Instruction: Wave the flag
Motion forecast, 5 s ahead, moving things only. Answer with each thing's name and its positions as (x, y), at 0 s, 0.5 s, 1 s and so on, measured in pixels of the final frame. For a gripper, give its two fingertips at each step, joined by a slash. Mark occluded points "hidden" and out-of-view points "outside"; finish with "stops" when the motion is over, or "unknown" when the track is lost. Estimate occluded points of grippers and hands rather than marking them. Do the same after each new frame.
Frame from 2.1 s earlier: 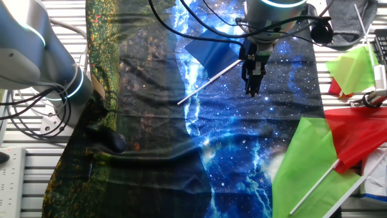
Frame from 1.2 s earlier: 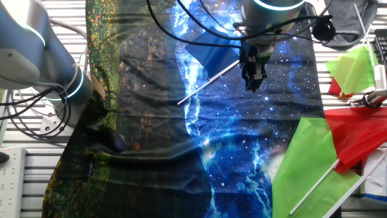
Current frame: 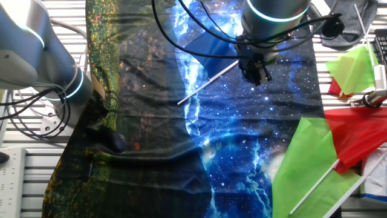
gripper: (245, 78)/(245, 78) (246, 78)/(246, 78) (247, 78)/(247, 78) (246, 78)/(246, 78) (247, 78)/(247, 78) (247, 78)/(247, 78) (247, 78)/(247, 78) (247, 78)/(247, 78) (240, 75)/(240, 75) (214, 69)/(214, 69) (204, 73)/(204, 73)

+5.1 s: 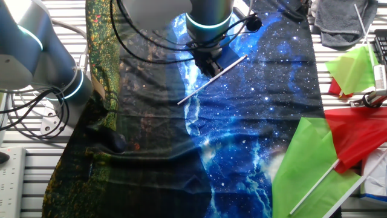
gripper: (205, 75)/(205, 75) (201, 78)/(205, 82) (202, 82)/(206, 86) (201, 84)/(205, 88) (199, 86)/(203, 89) (199, 85)/(203, 88) (200, 85)/(203, 89) (199, 84)/(203, 88) (199, 85)/(203, 89) (199, 86)/(203, 90) (197, 87)/(201, 91)

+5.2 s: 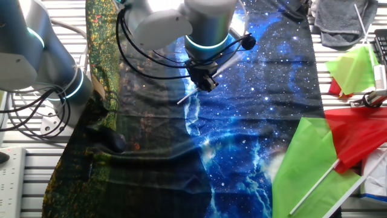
blue flag with white stick: (211, 56) (212, 57) (219, 55) (228, 51) (236, 48) (234, 44) (233, 40) (235, 44) (238, 51) (237, 51) (231, 51)
gripper: (198, 87)/(201, 90) (201, 89)/(201, 89) (207, 76)/(208, 76) (207, 62)/(208, 62) (209, 35)/(209, 36) (207, 21)/(208, 22) (208, 14)/(208, 15) (210, 18)/(210, 19) (214, 31)/(214, 32) (216, 37)/(217, 37) (216, 38)/(217, 38)

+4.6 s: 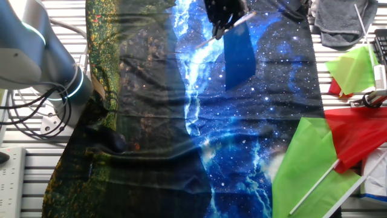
blue flag with white stick: (236, 51) (229, 51) (226, 46) (223, 41) (229, 39) (236, 44) (244, 48) (249, 52) (246, 51) (243, 50) (241, 52)
gripper: (215, 37)/(216, 38) (216, 37)/(217, 38) (215, 37)/(216, 37) (214, 36)/(215, 36) (213, 33)/(214, 34) (210, 31)/(211, 31) (212, 36)/(212, 37) (216, 47)/(216, 47) stops

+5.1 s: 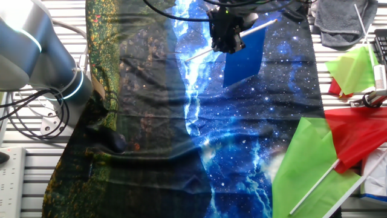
blue flag with white stick: (241, 52) (242, 54) (244, 51) (242, 35) (232, 19) (221, 12) (222, 42) (226, 48) (227, 40) (225, 32) (215, 28)
gripper: (215, 48)/(215, 49) (214, 48)/(215, 49) (217, 44)/(218, 44) (209, 21)/(209, 21) outside outside/(191, 0) (194, 31)/(195, 32) (199, 35)/(199, 36) stops

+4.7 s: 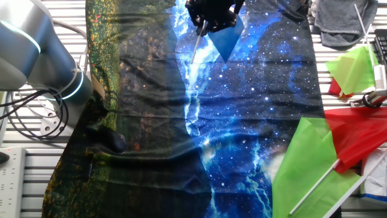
blue flag with white stick: (223, 29) (210, 27) (210, 25) (216, 36) (223, 46) (224, 52) (229, 55) (237, 57) (243, 63) (245, 68) (245, 69)
gripper: (199, 33)/(200, 34) (198, 33)/(199, 33) (198, 33)/(199, 34) (197, 33)/(198, 34) (196, 33)/(197, 34) (196, 33)/(196, 33) (197, 32)/(198, 33) (203, 38)/(203, 39) (214, 50)/(214, 51) (215, 56)/(215, 57) (216, 59)/(216, 60)

